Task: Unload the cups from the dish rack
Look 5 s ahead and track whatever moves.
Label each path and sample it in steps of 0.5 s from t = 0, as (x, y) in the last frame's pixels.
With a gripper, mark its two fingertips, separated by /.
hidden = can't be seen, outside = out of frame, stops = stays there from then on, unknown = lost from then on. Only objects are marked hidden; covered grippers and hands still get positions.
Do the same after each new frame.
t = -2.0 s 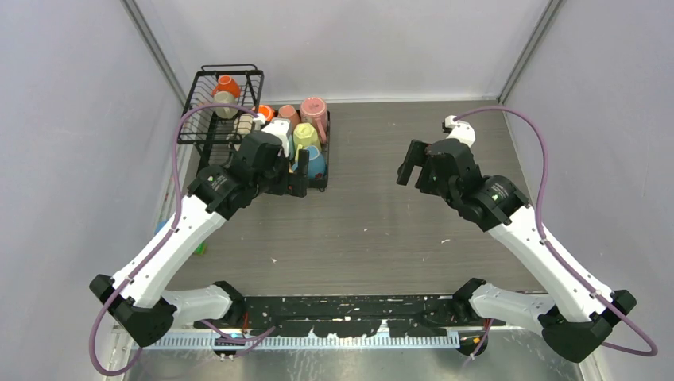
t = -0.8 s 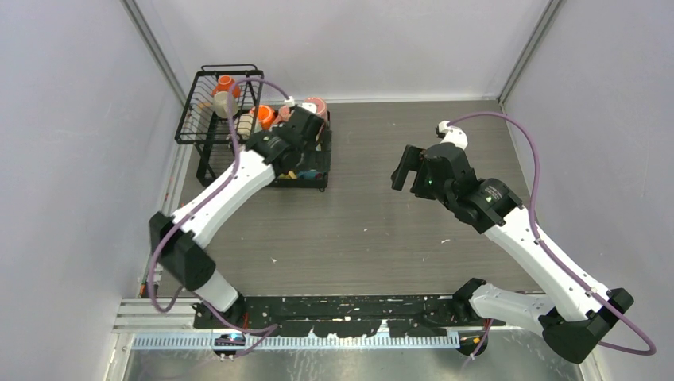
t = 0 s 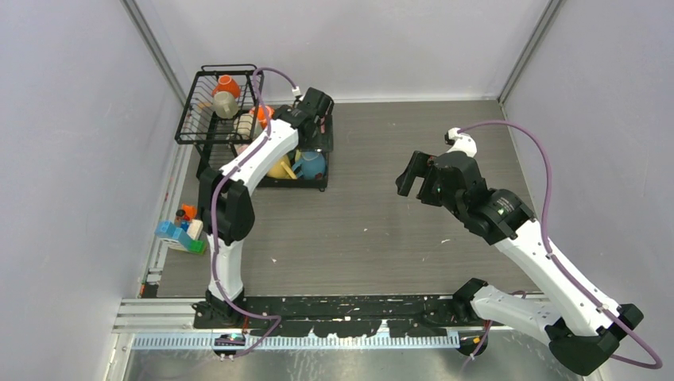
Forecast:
robot's left gripper: (298, 151)/(325, 150) (302, 154)/(325, 152) (303, 157)/(322, 156) (302, 153)/(322, 153) (303, 156)/(323, 156) (302, 155)/(324, 157) (300, 159)/(326, 166) (299, 155)/(323, 161) (304, 161)/(323, 166) (301, 150)/(320, 155) (297, 149)/(317, 152)
robot's right gripper: (398, 181)/(430, 188) (397, 185)/(428, 192) (395, 189)/(426, 196) (381, 184)/(411, 191) (365, 180)/(393, 188) (363, 180)/(390, 188) (362, 182)/(390, 190) (365, 187)/(393, 194) (366, 189)/(394, 196) (365, 188)/(393, 195) (358, 182)/(385, 189)

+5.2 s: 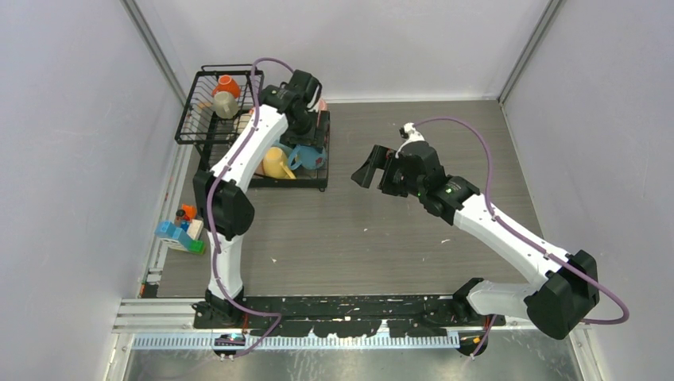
blue mug: (307, 156) (335, 148) (355, 144) (364, 142) (370, 141) (379, 149) (425, 169) (476, 186) (501, 193) stops
robot's left gripper: (299, 148)/(320, 151) (320, 146)/(339, 141) (346, 149)/(359, 135) (357, 142)/(366, 126) (363, 146)/(369, 128) (364, 155)/(373, 130) (344, 160)/(362, 145) (329, 177)/(351, 171) (330, 185)/(353, 181) stops
robot's right gripper: (355, 176)/(380, 182) (358, 157)/(378, 164) (357, 146)/(369, 154) (364, 139)/(371, 144) (369, 140)/(369, 140) (375, 145)/(377, 146) (409, 170)/(411, 171) (469, 174)/(471, 176) (487, 186)/(489, 188) (487, 190)/(489, 191) (485, 184)/(496, 195)

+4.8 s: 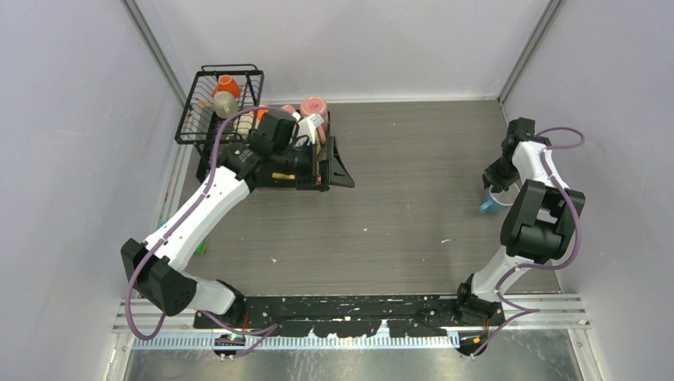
robot's left gripper: (331, 188)/(354, 184) (330, 191)/(354, 187) (327, 189)/(351, 186) (315, 184)/(342, 183) (295, 180)/(326, 178) (280, 180)/(310, 172) (282, 169)/(303, 160) (280, 170)/(294, 163) (285, 174)/(294, 170) (290, 169)/(293, 169) (288, 169)/(290, 168)
robot's right gripper: (487, 188)/(491, 192) (483, 178)/(501, 196) (484, 160)/(508, 184) (437, 167)/(467, 184) (418, 178)/(448, 191) (413, 179)/(442, 192) (411, 182)/(440, 194) (409, 183)/(438, 195) stops

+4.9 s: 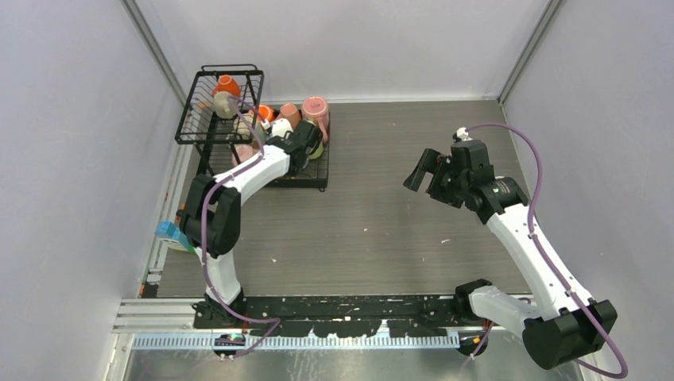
yellow mug: hidden (282, 167) (285, 170) (290, 172) (293, 172) (306, 169) (322, 163) (333, 154) (341, 146) (348, 140) (350, 139)
robot's left gripper: (288, 171)/(291, 170) (289, 165)/(291, 164) (292, 168)/(294, 166) (301, 167)/(303, 166) (304, 162)/(306, 161) (317, 155)/(318, 154) (328, 147)/(328, 145) (336, 135)/(336, 134) (347, 130)/(347, 128) (352, 122)/(351, 121) (354, 118)/(353, 116)
robot's right gripper: (406, 183)/(433, 195) (404, 184)/(431, 195) (399, 180)/(426, 191) (385, 171)/(410, 183) (370, 159)/(391, 175) (358, 152)/(376, 169) (356, 162)/(377, 167) (350, 162)/(370, 158) (346, 156)/(364, 151) (347, 144)/(363, 141) (360, 137)/(363, 137)

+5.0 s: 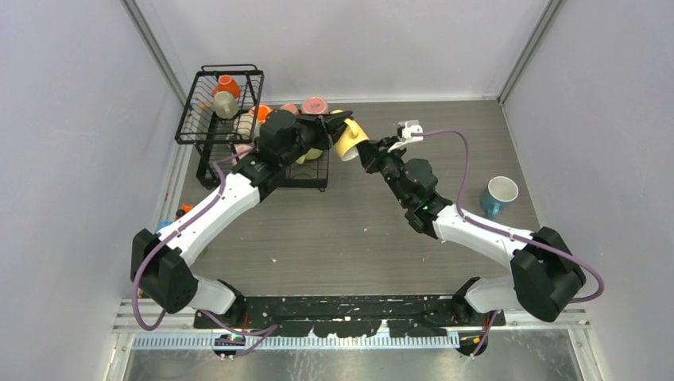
yellow mug: (350, 139) (355, 141) (363, 147) (391, 151) (430, 158) (450, 175) (459, 180) (462, 188) (462, 194) stops
robot's left gripper: (353, 116)/(352, 115) (359, 125)/(356, 109) (360, 138)/(360, 108) (352, 151)/(364, 124) (334, 178)/(357, 166) (324, 194)/(348, 191) (323, 199)/(347, 198) stops
robot's right gripper: (360, 138)/(362, 138) (367, 142)/(368, 142) (377, 151)/(379, 151) (397, 159)/(399, 159) (445, 166)/(447, 167) (460, 186)/(462, 187) (471, 189)/(473, 190) (475, 197)/(476, 198) (475, 202)/(477, 203) (473, 197)/(484, 205) (476, 186)/(500, 204)

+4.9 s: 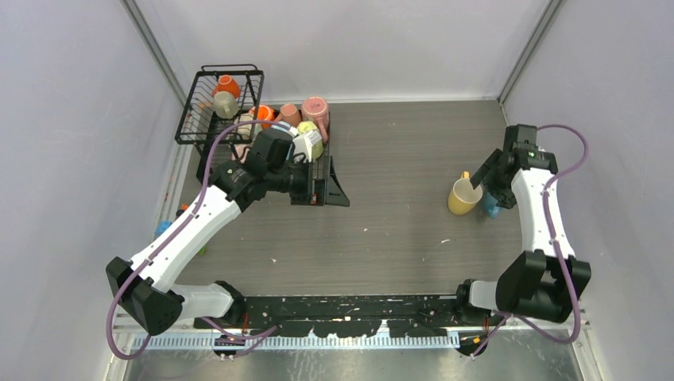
robot's left gripper: (326, 204)/(349, 203) (314, 196)/(341, 196) (297, 158)/(328, 160) (289, 150)/(317, 152) (296, 154)/(321, 156) (309, 157)/(326, 158) (303, 157)/(314, 157) (305, 158)/(310, 158) (307, 158)/(310, 158) (309, 161)/(311, 161) (306, 154)/(309, 155)
robot's right gripper: (476, 188)/(497, 204) (452, 181)/(482, 199) (425, 176)/(454, 190) (418, 171)/(446, 188) (416, 169)/(442, 186) (415, 172)/(441, 189) (414, 173)/(440, 190) (414, 175)/(440, 191) (414, 175)/(440, 191) (412, 175)/(437, 191) (409, 171)/(434, 187)

